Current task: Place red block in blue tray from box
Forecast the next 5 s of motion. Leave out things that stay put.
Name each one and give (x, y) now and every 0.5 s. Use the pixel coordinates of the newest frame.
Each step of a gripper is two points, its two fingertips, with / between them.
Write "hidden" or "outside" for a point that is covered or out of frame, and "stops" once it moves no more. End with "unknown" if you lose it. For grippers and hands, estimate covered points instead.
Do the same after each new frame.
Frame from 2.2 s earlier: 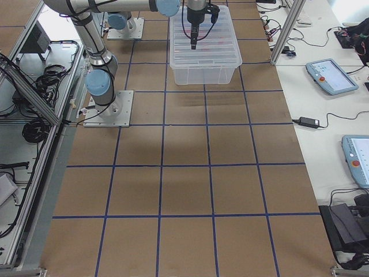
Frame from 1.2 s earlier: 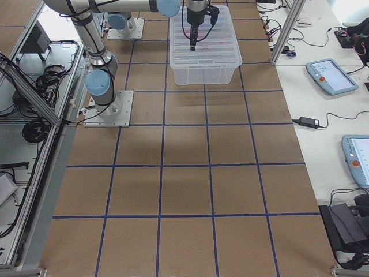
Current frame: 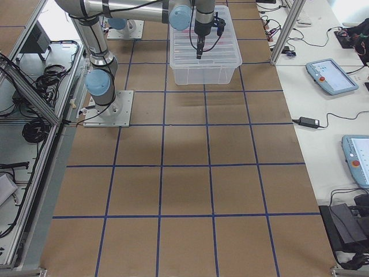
clear plastic box lid: (203, 35) (203, 35) (203, 35) (203, 35) (203, 37) (204, 43) (204, 49) (204, 54) (204, 57) stops
robot's left gripper: outside outside outside outside outside outside outside outside outside (199, 2)/(199, 9) (198, 9)/(199, 16)
robot's right gripper: (200, 47)/(198, 58) (207, 53)/(205, 65) (208, 60)/(207, 71) (208, 63)/(207, 74) (208, 66)/(207, 77) (210, 71)/(209, 83) (210, 81)/(211, 93) (210, 90)/(211, 102) (210, 93)/(212, 107) (209, 95)/(211, 108) (210, 91)/(211, 104)

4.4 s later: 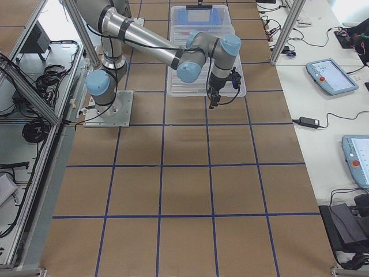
robot's left gripper: (199, 1)/(199, 8) (198, 8)/(199, 15) (199, 12)/(199, 19) (200, 19)/(200, 26) (199, 27)/(199, 34) (199, 31)/(199, 39) (201, 34)/(201, 37) (206, 25)/(206, 27) (208, 1)/(209, 4) outside (203, 5)/(202, 6)
robot's right gripper: (209, 95)/(211, 108) (210, 92)/(211, 105) (208, 81)/(208, 95) (204, 71)/(204, 84) (206, 72)/(206, 86) (207, 73)/(207, 86) stops

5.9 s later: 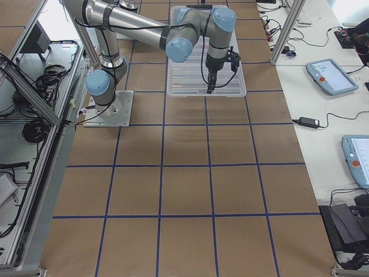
clear plastic box lid: (204, 60) (204, 60) (204, 60) (204, 60) (204, 58) (205, 56) (204, 52) (204, 45) (203, 37) stops
robot's left gripper: (203, 1)/(203, 7) outside outside outside outside outside outside outside outside outside outside
robot's right gripper: (211, 81)/(210, 94) (211, 92)/(210, 105) (209, 96)/(208, 109) (206, 98)/(205, 111) (204, 99)/(203, 112) (205, 97)/(204, 110) (206, 89)/(204, 101) (206, 78)/(204, 88) (205, 71)/(203, 81) (205, 69)/(203, 79) (210, 63)/(208, 73)

